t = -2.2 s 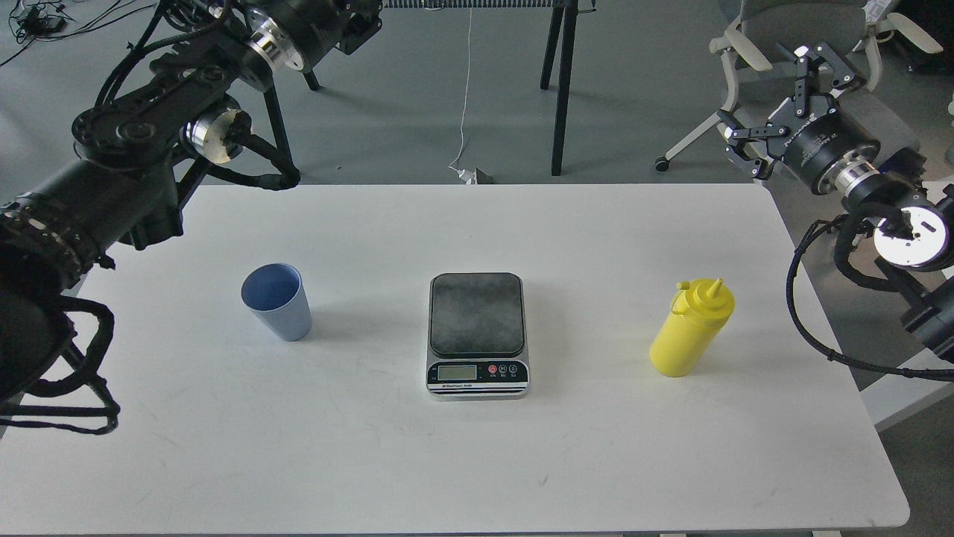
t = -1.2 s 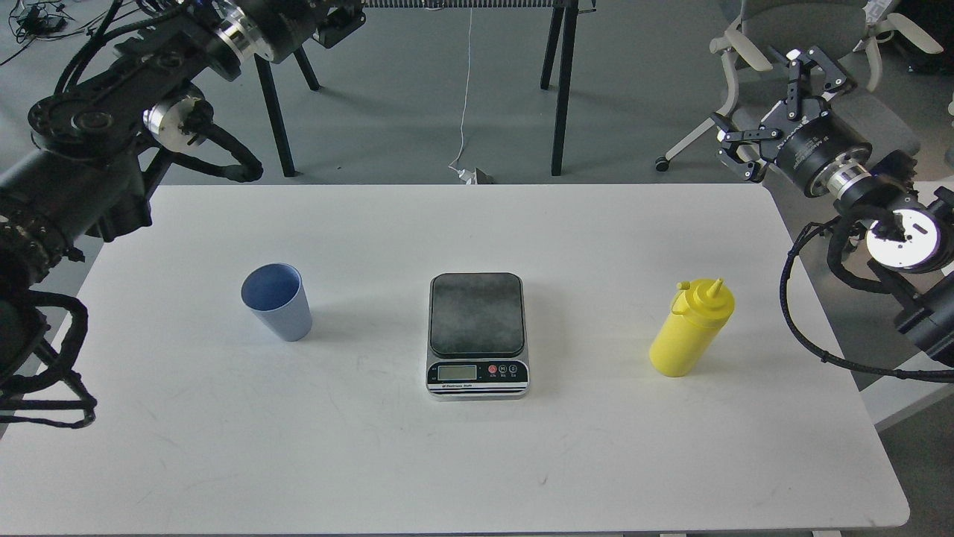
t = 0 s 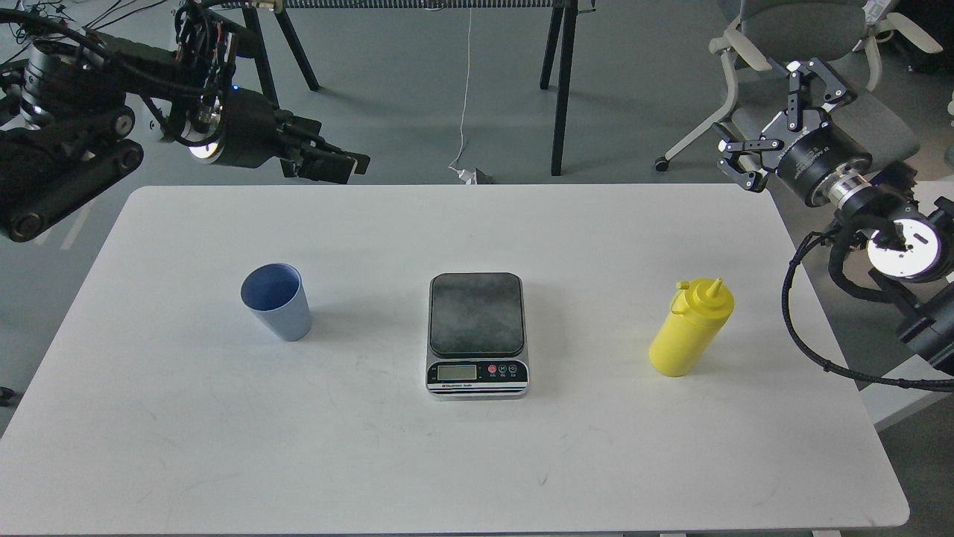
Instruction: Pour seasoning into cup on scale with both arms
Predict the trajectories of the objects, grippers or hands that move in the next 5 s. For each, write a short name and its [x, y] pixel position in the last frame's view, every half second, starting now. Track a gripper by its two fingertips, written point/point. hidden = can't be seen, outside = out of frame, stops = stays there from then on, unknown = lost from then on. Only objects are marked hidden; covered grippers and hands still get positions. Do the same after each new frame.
blue cup: [277, 301] [277, 301] [277, 301] [277, 301] [277, 301] [277, 301] [278, 300] [282, 297] [282, 291] [282, 284] [288, 276]
robot's left gripper: [369, 165]/[325, 132] [289, 266]/[254, 222] [275, 281]/[241, 238] [279, 293]/[245, 251] [277, 291]/[249, 258] [273, 291]/[252, 266] [271, 287]/[259, 273] [269, 278]/[266, 275] [270, 281]/[267, 278] [273, 269]/[271, 266] [270, 265]/[267, 263]
robot's right gripper: [773, 60]/[720, 120] [772, 60]/[718, 120] [774, 63]/[720, 122] [776, 65]/[723, 123] [777, 69]/[724, 128] [778, 71]/[725, 129] [779, 73]/[725, 131] [779, 74]/[726, 132] [778, 78]/[725, 136] stops

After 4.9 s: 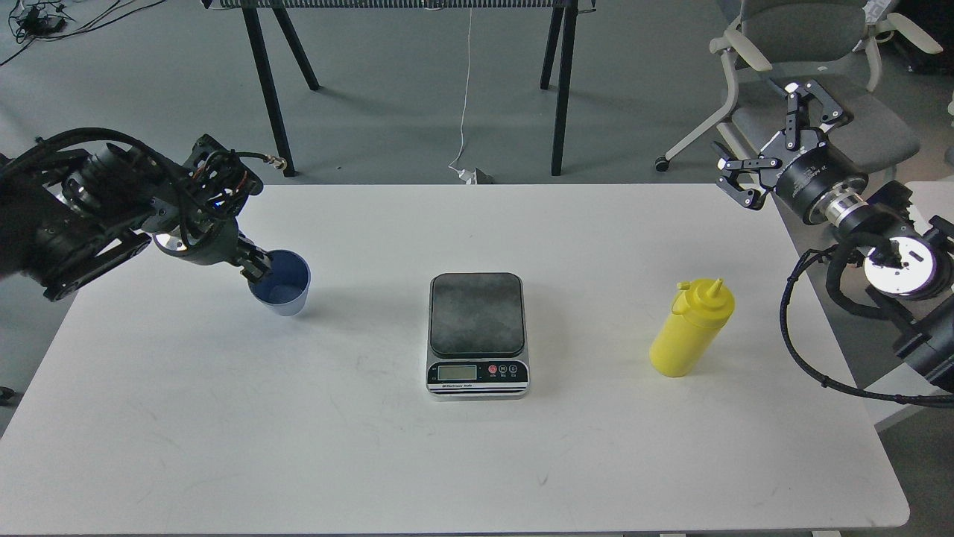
blue cup: [280, 282] [328, 249] [410, 222] [461, 256] [477, 280] stops
robot's left gripper: [269, 266]/[266, 264] [307, 242]/[305, 239] [387, 201]/[385, 198] [456, 232]/[454, 228] [469, 266]/[467, 262] [470, 273]/[467, 268] [468, 278]/[464, 272] [473, 278]/[462, 260] [477, 274]/[459, 249] [504, 229]/[474, 201] [434, 26]/[389, 42]
robot's right gripper: [772, 81]/[720, 139] [756, 80]/[704, 137] [740, 79]/[690, 136] [739, 78]/[690, 135] [744, 81]/[695, 138] [745, 84]/[696, 140] [744, 85]/[695, 141] [743, 88]/[694, 144] [742, 92]/[693, 148] [744, 86]/[695, 142] [784, 32]/[729, 96]

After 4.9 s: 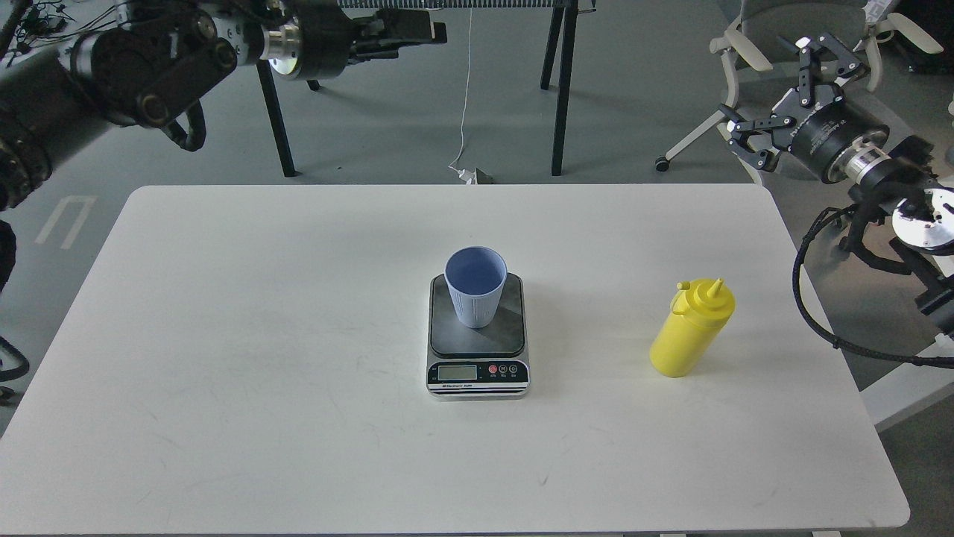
robot's left gripper: [460, 59]/[412, 67] outside outside outside outside/[258, 19] outside/[263, 31] outside/[263, 46] outside/[288, 52] [310, 2]/[293, 54] stops
robot's right gripper: [777, 45]/[724, 107] outside/[826, 39] outside/[905, 108] [917, 168]/[857, 245] [945, 228]/[887, 296] [885, 257]/[840, 323] [852, 246]/[807, 310] [939, 65]/[864, 132] [938, 7]/[866, 65] outside/[783, 35] outside/[790, 31]

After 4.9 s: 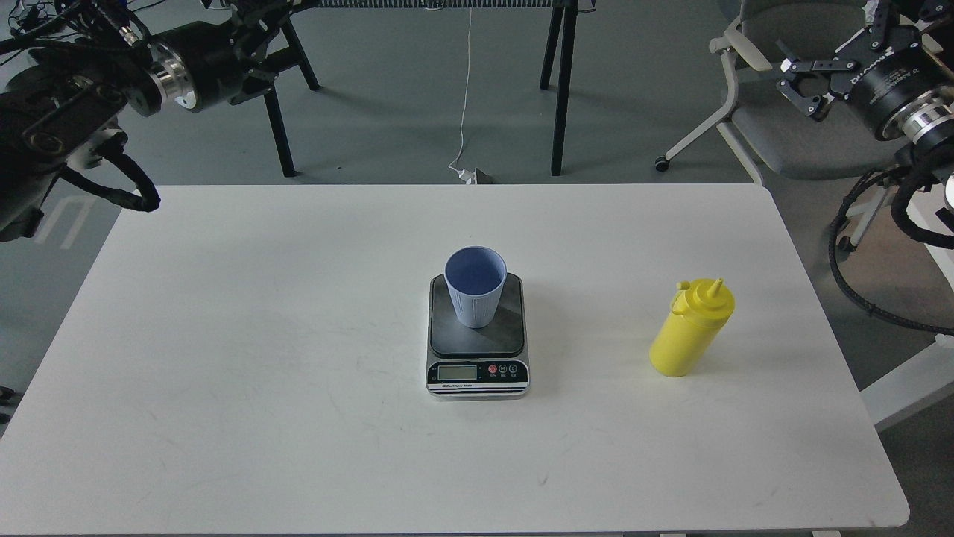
robot's left gripper: [315, 0]/[299, 53] [321, 3]/[305, 56] [336, 24]/[318, 74] [340, 31]/[322, 81] [340, 52]/[322, 100] [347, 63]/[329, 110] [344, 69]/[325, 116] stops
robot's right gripper: outside/[788, 35] outside/[768, 39] outside/[756, 13] outside/[721, 7] [836, 38]/[762, 49] [846, 148]/[775, 166] [845, 280]/[779, 294] [806, 331]/[745, 350] [797, 335]/[736, 352] [761, 337]/[704, 355] [739, 326]/[683, 345]

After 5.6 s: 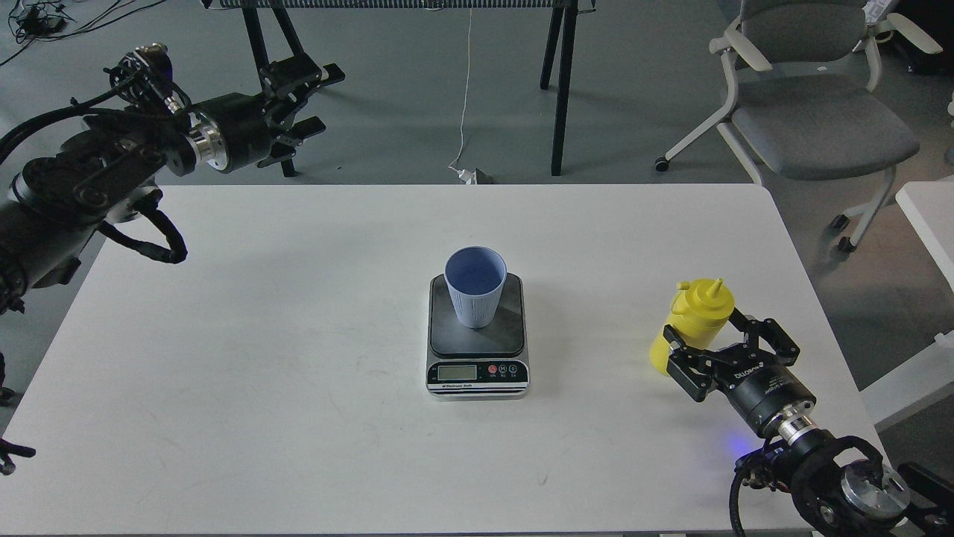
yellow squeeze bottle: [692, 327] [687, 327] [682, 327] [689, 302] [728, 173] [687, 87] [598, 111] [554, 123] [514, 124] [492, 144] [484, 139]
robot's right gripper: [728, 308]/[673, 327] [717, 300]/[665, 320] [694, 302]/[662, 315] [682, 302]/[673, 306] [732, 163]/[721, 169] [681, 59]/[672, 70] [578, 99]/[577, 111] [538, 133]/[543, 142] [499, 134]/[507, 140] [475, 160]/[484, 164] [469, 157]/[479, 160]

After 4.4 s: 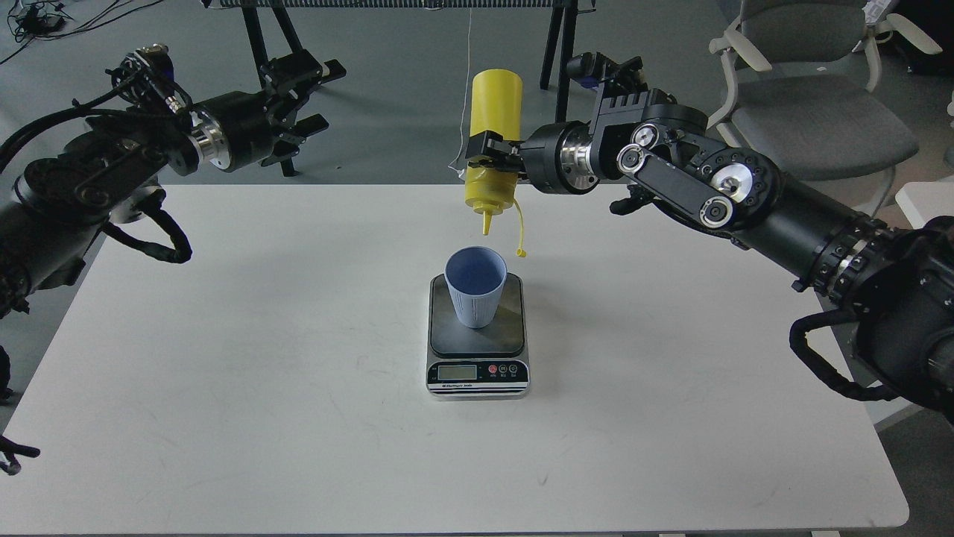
yellow squeeze bottle: [493, 145] [484, 142] [484, 118] [560, 19] [730, 68] [798, 180] [759, 250] [730, 304] [722, 305] [714, 305] [708, 306]
robot's left gripper: [342, 72]/[326, 120] [339, 75]/[323, 122] [339, 75]/[323, 122] [342, 76]/[325, 123] [379, 93]/[359, 138] [375, 99]/[354, 143] [369, 104]/[347, 146] stops
robot's right gripper: [478, 159]/[487, 163] [469, 158]/[479, 161] [465, 135]/[474, 140] [539, 5]/[538, 20] outside [804, 159]/[792, 161] [758, 245]/[748, 244] [741, 285]/[732, 283] [737, 289]/[716, 287] [742, 301]/[689, 298] [739, 300]/[684, 302]

